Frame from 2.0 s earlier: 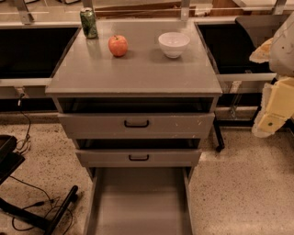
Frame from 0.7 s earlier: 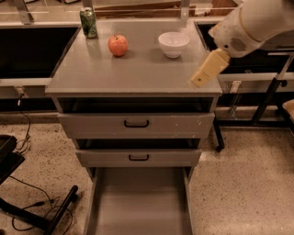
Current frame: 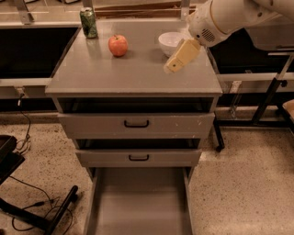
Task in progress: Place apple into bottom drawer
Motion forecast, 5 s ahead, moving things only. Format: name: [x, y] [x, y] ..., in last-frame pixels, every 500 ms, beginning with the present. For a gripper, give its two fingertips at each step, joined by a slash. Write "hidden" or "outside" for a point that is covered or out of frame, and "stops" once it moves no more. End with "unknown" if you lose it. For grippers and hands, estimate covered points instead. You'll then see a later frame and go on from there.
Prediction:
red apple: [118, 46] [118, 46] [118, 46] [118, 46] [118, 46] [118, 46] [116, 46] [116, 46] [124, 37] [136, 23] [148, 9]
robot gripper: [167, 70]/[187, 19] [155, 64]/[176, 17] [138, 52]/[159, 11] [124, 43]/[145, 11] [113, 46]/[134, 25] [110, 50]/[124, 33] [107, 49]/[113, 38] [107, 49]/[113, 38] [114, 40]/[120, 29] [125, 27]/[131, 15] [136, 14]/[142, 1]

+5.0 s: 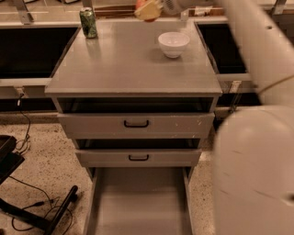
red apple: [148, 9] [152, 10] [156, 10] [168, 32] [196, 95] [189, 124] [187, 133] [185, 148] [187, 168] [189, 177] [188, 180]
robot gripper: [136, 14]/[142, 1] [138, 12]/[147, 2] [140, 10]/[151, 2] [151, 31]/[162, 23] [180, 97]/[187, 86] [175, 126]/[183, 115] [172, 135]/[181, 124] [172, 151]/[180, 140] [175, 173]/[183, 160] [179, 181]/[185, 169] [178, 184]/[185, 173]

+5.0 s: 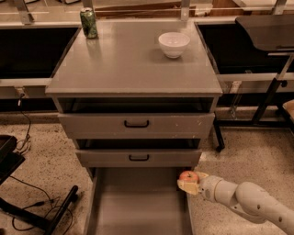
red apple: [188, 180] [173, 183] [160, 191] [153, 198] [149, 199] [144, 200] [142, 202] [141, 203] [141, 203] [141, 205] [141, 207]
robot gripper: [178, 184]/[185, 173] [164, 187]/[170, 175] [152, 196]/[158, 184] [145, 203]/[152, 191] [142, 204]/[149, 191] [137, 206]/[144, 192] [135, 209]/[142, 194] [135, 210]/[142, 194] [135, 210]/[142, 194] [135, 215]/[145, 192] [136, 219]/[148, 190]

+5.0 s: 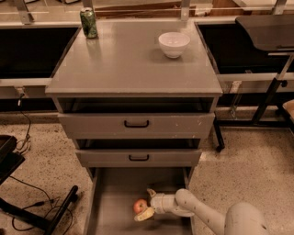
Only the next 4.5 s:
robot gripper: [136, 219]/[148, 190] [137, 220]/[147, 188] [145, 224]/[151, 187] [152, 228]/[155, 188] [155, 231]/[157, 188] [157, 233]/[159, 189] [157, 233]/[159, 189] [167, 233]/[168, 191] [187, 233]/[185, 207] [200, 233]/[198, 220]

